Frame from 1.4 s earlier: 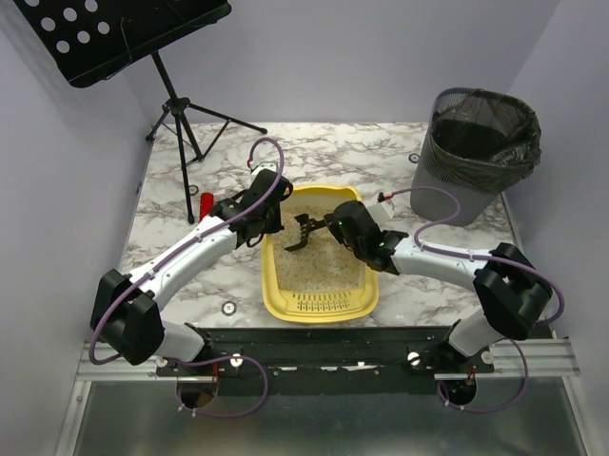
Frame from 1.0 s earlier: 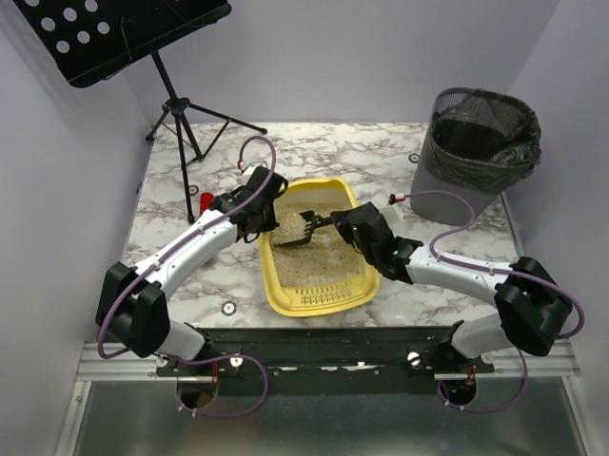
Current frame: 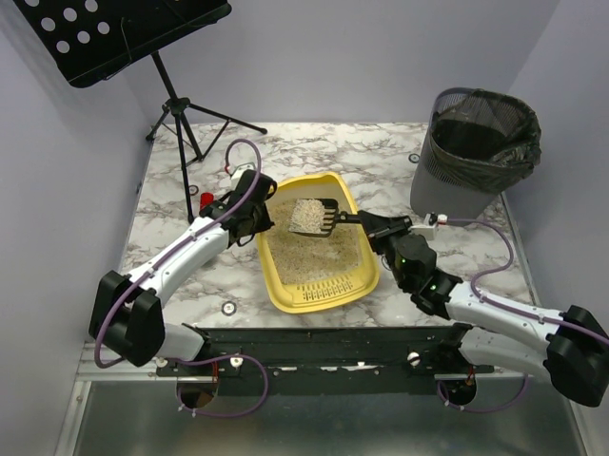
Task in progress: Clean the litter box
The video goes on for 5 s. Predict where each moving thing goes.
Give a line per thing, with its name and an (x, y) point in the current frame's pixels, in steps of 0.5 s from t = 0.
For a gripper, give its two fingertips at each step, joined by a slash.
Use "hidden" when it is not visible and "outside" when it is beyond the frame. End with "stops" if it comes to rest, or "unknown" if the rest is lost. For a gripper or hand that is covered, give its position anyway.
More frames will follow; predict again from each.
black slotted litter scoop: (323, 218) (325, 210) (331, 207) (329, 209) (330, 207) (328, 203) (331, 204) (333, 205) (331, 210) stops
robot's right gripper: (361, 211)/(362, 214) (367, 209)/(367, 212) (372, 208)/(371, 211) (368, 207)/(368, 210) (367, 204)/(367, 207) (367, 200)/(367, 202) (373, 200)/(374, 202) (373, 202)/(374, 203) (371, 201)/(373, 201) (360, 205)/(363, 203) (356, 209)/(359, 206)

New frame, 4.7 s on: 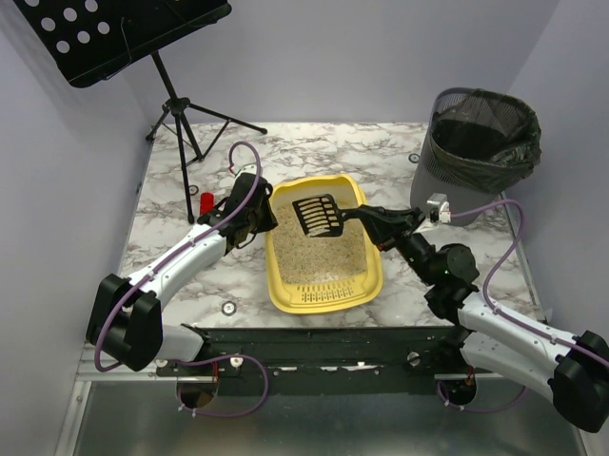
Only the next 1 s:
robot's right gripper: (358, 208)/(361, 205) (363, 199)/(365, 199) (365, 197)/(368, 198)

